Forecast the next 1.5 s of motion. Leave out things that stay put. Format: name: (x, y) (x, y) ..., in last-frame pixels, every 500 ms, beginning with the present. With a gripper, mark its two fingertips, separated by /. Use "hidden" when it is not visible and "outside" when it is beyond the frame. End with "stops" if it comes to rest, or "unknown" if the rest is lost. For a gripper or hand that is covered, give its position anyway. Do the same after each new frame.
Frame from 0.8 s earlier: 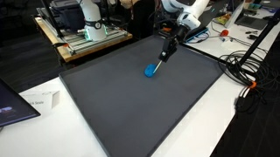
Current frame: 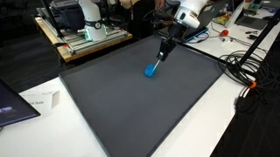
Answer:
thin wooden stick: (157, 65) (157, 63) (159, 60) (161, 58)
gripper: (160, 60)/(161, 60) (160, 58)/(161, 58) (163, 56)/(164, 55) (162, 52)/(163, 51)

